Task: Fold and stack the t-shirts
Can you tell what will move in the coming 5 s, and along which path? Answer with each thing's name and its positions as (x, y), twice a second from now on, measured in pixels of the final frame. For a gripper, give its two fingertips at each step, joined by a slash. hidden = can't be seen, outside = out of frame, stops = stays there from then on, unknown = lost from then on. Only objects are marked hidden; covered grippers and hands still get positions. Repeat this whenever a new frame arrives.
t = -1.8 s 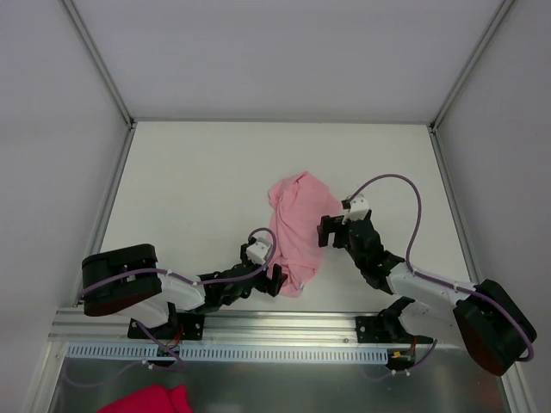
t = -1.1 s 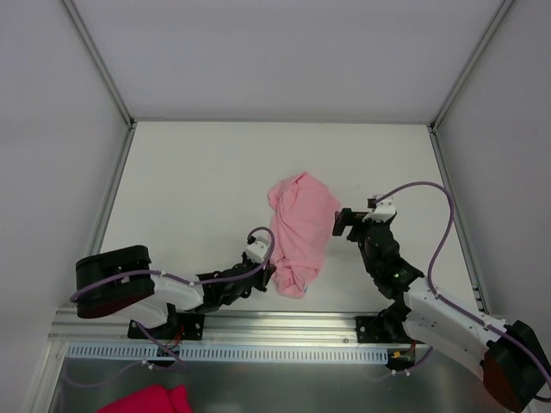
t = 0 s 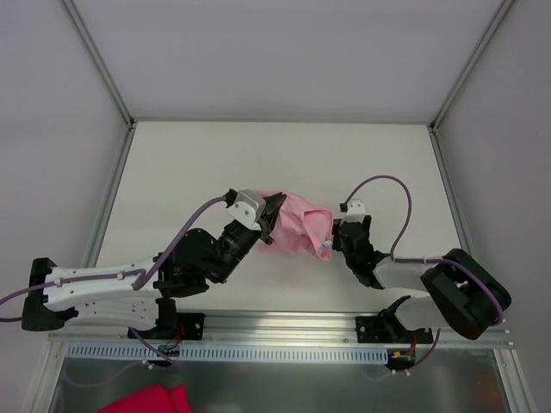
pink t-shirt: (294, 223) (264, 209) (231, 205) (222, 206) (227, 216) (231, 226) (243, 241) (249, 250) (244, 251) (241, 248) (239, 241)
robot's left gripper: (284, 194)/(285, 194) (256, 159)/(258, 160) (209, 134)/(211, 135) (198, 133)/(200, 133) (192, 129)/(194, 129) (215, 148)/(217, 149) (262, 213)/(264, 214) (277, 277)/(278, 277) (253, 271)/(254, 271) (227, 236)/(228, 236) (223, 206)/(224, 206)
robot's right gripper: (322, 229)/(350, 228) (319, 228)/(346, 226) (316, 224)/(342, 222) (277, 222)/(299, 214) (245, 237)/(262, 226) (248, 231)/(268, 220) (293, 199)/(319, 196) (304, 189)/(333, 186) (299, 191)/(328, 187) (300, 186)/(329, 182) (295, 187)/(324, 182)

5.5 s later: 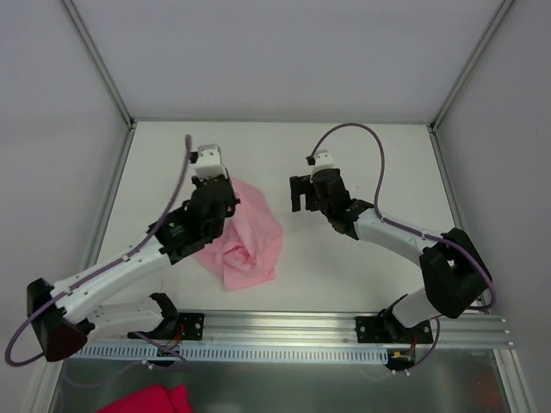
pink t-shirt: (238, 235) (222, 215) (212, 175) (203, 142) (211, 155) (234, 190) (258, 225) (250, 231) stops
robot's left gripper: (226, 177)/(227, 177) (182, 134)/(183, 134) (175, 69)/(177, 68) (150, 27)/(152, 27) (260, 25)/(262, 26) (320, 61)/(322, 62) (186, 129)/(203, 127) (172, 167)/(210, 157) (212, 201)/(248, 198) (236, 222)/(268, 224) (248, 231)/(278, 236)
robot's right gripper: (293, 196)/(320, 190) (280, 212)/(305, 203) (271, 231)/(294, 218) (263, 245)/(284, 229) (303, 218)/(328, 214) (353, 196)/(381, 206) (364, 200)/(392, 212) (350, 207)/(380, 214) (329, 218)/(357, 220) (321, 229)/(348, 229) (319, 230)/(346, 230)

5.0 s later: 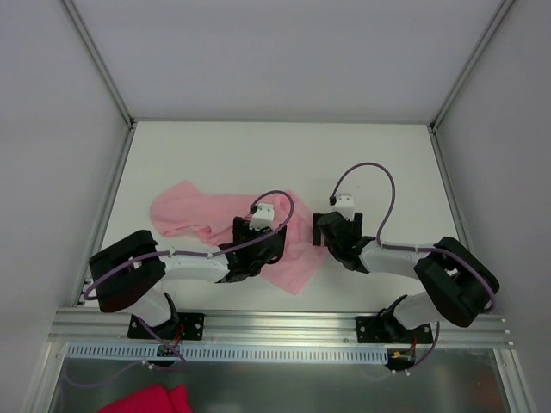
robot's left gripper: (248, 231)/(278, 236) (272, 235)/(301, 246) (265, 235)/(291, 245) (256, 235)/(286, 245) (259, 234)/(289, 245) (261, 236)/(289, 248) (257, 234)/(285, 244) (258, 230)/(288, 241) (251, 235)/(279, 244) (258, 242)/(285, 253) (261, 245)/(283, 254)
robot's right gripper: (319, 230)/(346, 230) (319, 231)/(346, 230) (320, 231)/(347, 231) (317, 229)/(344, 229) (311, 225)/(338, 225) (336, 220)/(365, 224) (328, 233)/(357, 234) (319, 239)/(348, 237) (307, 244)/(335, 239) stops

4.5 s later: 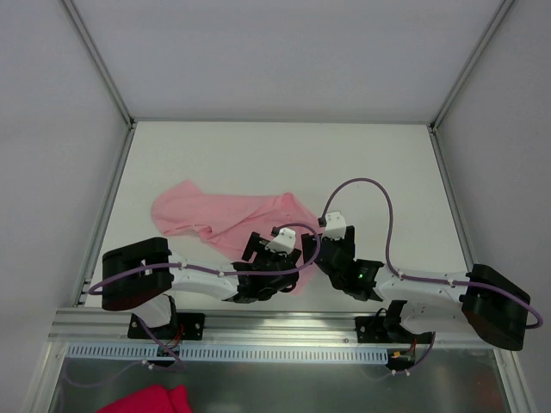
robot's left gripper: (258, 242)/(285, 253) (261, 245)/(283, 254) (272, 247)/(273, 248) (266, 241)/(280, 248) (271, 243)/(284, 249) (274, 246)/(283, 250) (271, 246)/(284, 252) (278, 250)/(279, 250) (275, 240)/(276, 240) (270, 229)/(271, 229) (266, 214)/(267, 214)
robot's right gripper: (307, 244)/(336, 238) (308, 243)/(337, 238) (302, 248)/(331, 241) (307, 250)/(336, 243) (310, 249)/(339, 243) (312, 251)/(341, 243) (313, 250)/(342, 243) (314, 250)/(343, 243) (303, 257)/(332, 250) (278, 283)/(305, 272) (288, 285)/(316, 272)

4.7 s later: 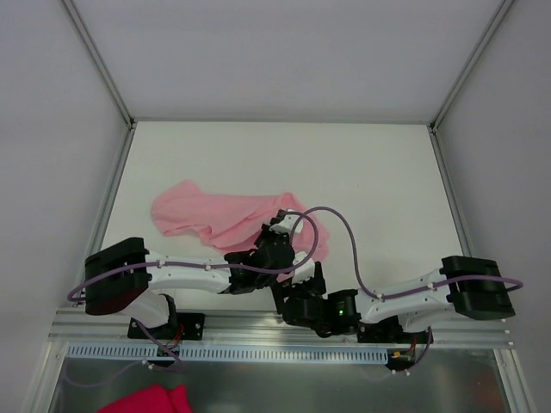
pink t-shirt: (245, 228) (245, 229) (245, 229) (245, 230) (245, 230) (243, 228) (251, 227) (264, 215) (268, 198) (261, 216) (257, 228)
robot's left gripper: (274, 220)/(275, 221) (262, 212)/(263, 212) (252, 206)/(254, 207) (252, 207)/(254, 207) (251, 207)/(252, 207) (251, 207)/(252, 207) (246, 201)/(247, 201) (230, 142)/(232, 142) (215, 122)/(216, 122) (220, 124)/(222, 124) (227, 134)/(228, 135)
robot's right gripper: (275, 289)/(302, 276) (292, 288)/(320, 275) (294, 296)/(320, 283) (287, 294)/(312, 283) (283, 291)/(302, 283) (285, 282)/(285, 282) (320, 245)/(320, 245) (356, 208)/(356, 208) (366, 178)/(366, 178) (323, 231)/(348, 226) (327, 224)/(346, 223)

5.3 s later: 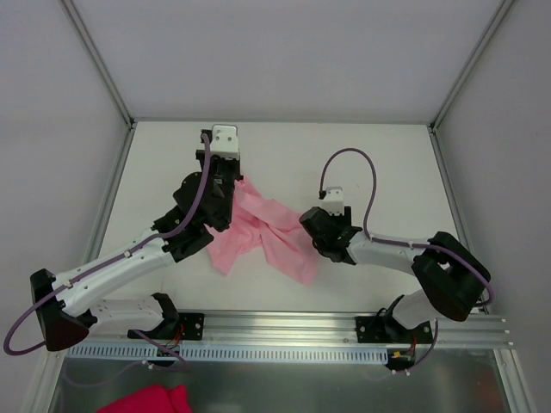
pink t-shirt: (257, 231) (254, 233) (252, 238) (251, 244) (251, 245) (251, 245) (251, 245) (251, 245) (252, 244) (262, 222) (273, 200)
robot's left gripper: (225, 138)/(227, 138) (227, 143)/(228, 143) (232, 146)/(234, 146) (236, 149)/(237, 149) (236, 149)/(237, 149) (235, 149)/(236, 149) (235, 149)/(236, 149) (237, 150)/(238, 150) (236, 150)/(237, 150) (237, 149)/(238, 149) (227, 114)/(229, 114)
robot's right gripper: (326, 224)/(343, 224) (312, 225)/(330, 225) (276, 271)/(292, 263) (280, 262)/(300, 254) (300, 249)/(321, 245) (302, 242)/(322, 242) (299, 243)/(318, 243) (296, 244)/(316, 243) (301, 242)/(311, 242) (303, 238)/(303, 238) (339, 150)/(339, 150)

